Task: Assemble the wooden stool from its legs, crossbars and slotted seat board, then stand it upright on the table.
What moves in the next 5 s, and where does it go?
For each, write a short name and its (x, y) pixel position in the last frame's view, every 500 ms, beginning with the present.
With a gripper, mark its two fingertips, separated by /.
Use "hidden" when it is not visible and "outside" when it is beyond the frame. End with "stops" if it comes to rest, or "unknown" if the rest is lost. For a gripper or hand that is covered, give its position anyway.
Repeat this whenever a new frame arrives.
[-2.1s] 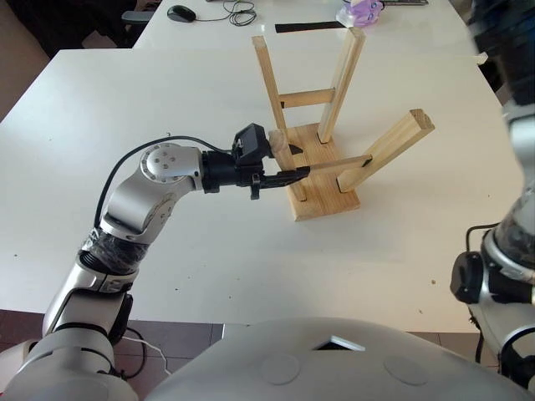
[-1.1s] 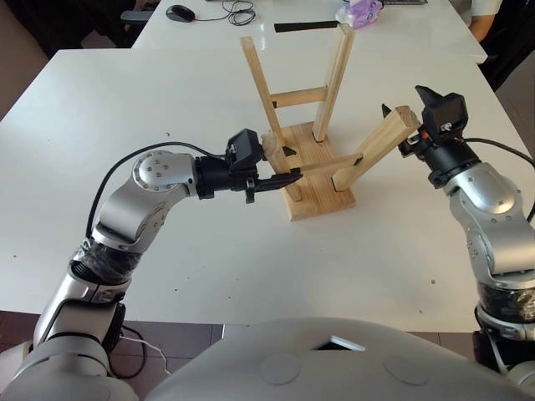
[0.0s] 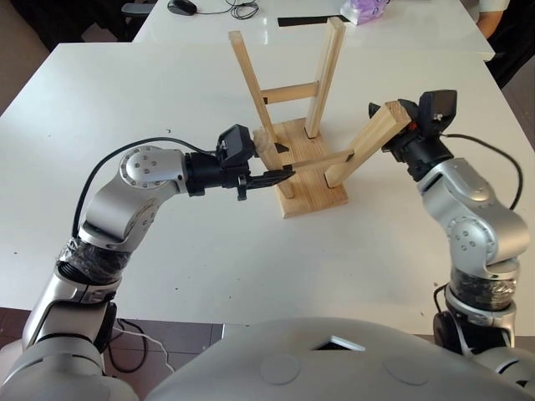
wooden stool: (312, 139) (301, 150) (290, 153) (291, 150) (291, 150) (291, 150) (291, 149) (291, 148) (291, 147) (309, 157) (318, 165)
left gripper: (289, 150)/(295, 172) (285, 189)/(293, 213) (273, 189)/(282, 216) (247, 169)/(259, 211) (246, 68)/(254, 118) (284, 62)/(301, 107) (283, 95)/(301, 134) (256, 94)/(274, 125) (228, 93)/(247, 116) (234, 120)/(254, 139) (236, 160)/(255, 184)
right gripper: (370, 103)/(399, 99) (369, 88)/(400, 75) (373, 88)/(404, 74) (401, 76)/(435, 62) (408, 70)/(442, 56) (397, 68)/(431, 53) (382, 99)/(411, 82) (363, 148)/(383, 127) (344, 196)/(355, 172) (344, 205)/(355, 181) (365, 184)/(371, 162)

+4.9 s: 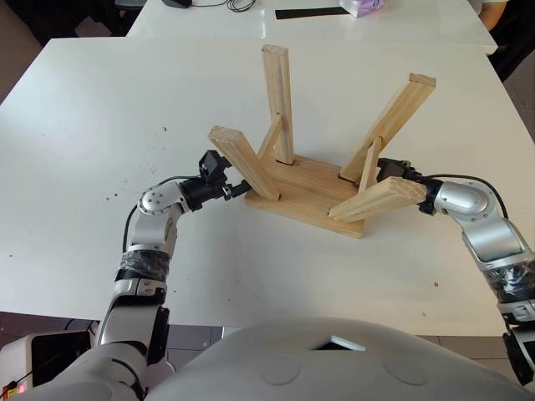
wooden stool: (318, 165) (318, 165) (319, 166) (323, 169) (326, 166) (325, 167) (319, 153) (323, 136) (327, 139) (316, 167) (299, 189)
left gripper: (236, 159)/(255, 183) (237, 165)/(255, 188) (202, 156)/(222, 175) (236, 175)/(253, 197) (237, 189)/(252, 212) (232, 190)/(248, 213) (227, 188)/(244, 210) (221, 169)/(241, 190) (223, 163)/(244, 186) (222, 179)/(237, 209) (219, 211)/(223, 244)
right gripper: (361, 183)/(368, 161) (380, 190)/(382, 165) (386, 212)/(397, 186) (369, 217)/(384, 193) (375, 211)/(393, 188) (385, 210)/(401, 187) (378, 216)/(390, 191) (388, 202)/(399, 173) (399, 201)/(410, 170) (404, 207)/(413, 173) (393, 217)/(397, 183)

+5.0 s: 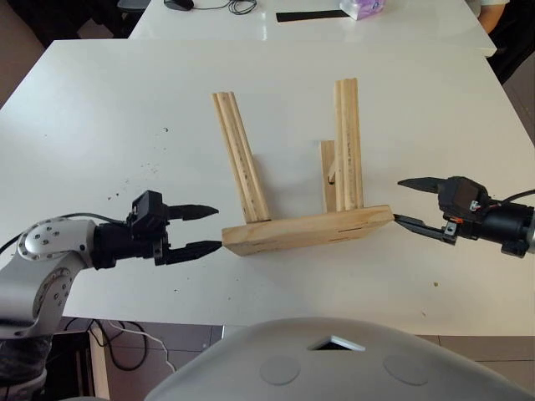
wooden stool: (299, 189) (298, 189) (298, 189) (298, 189) (299, 189) (308, 182) (325, 188) (322, 217) (300, 184) (298, 149) (302, 147)
left gripper: (219, 211)/(223, 244) (205, 208)/(210, 239) (221, 235)/(226, 266) (239, 230)/(246, 255) (243, 238)/(247, 250) (235, 231)/(240, 245) (223, 230)/(229, 240) (201, 232)/(205, 235) (230, 215)/(236, 213) (222, 210)/(227, 206) (171, 157)/(183, 160)
right gripper: (393, 217)/(397, 183) (390, 227)/(398, 200) (363, 255)/(376, 232) (355, 247)/(365, 226) (350, 248)/(357, 235) (365, 248)/(373, 235) (425, 249)/(430, 238) (472, 249)/(467, 243) (386, 233)/(391, 233) (386, 167)/(391, 171) (416, 142)/(423, 151)

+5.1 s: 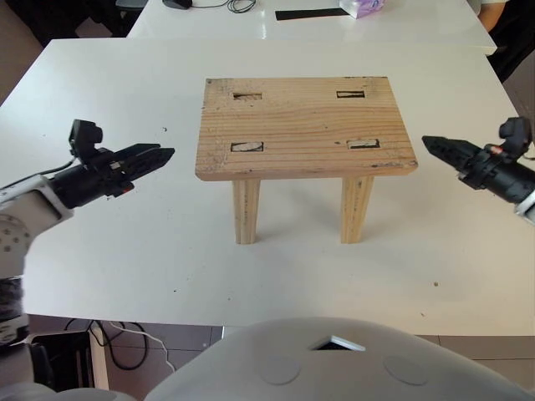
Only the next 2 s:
left gripper: (160, 146)/(175, 150) (177, 152)/(198, 156) (194, 159)/(222, 161) (196, 152)/(223, 154) (199, 144)/(224, 147)
right gripper: (422, 137)/(429, 147) (396, 152)/(413, 154) (370, 166)/(398, 160) (371, 156)/(399, 150) (372, 146)/(400, 140)

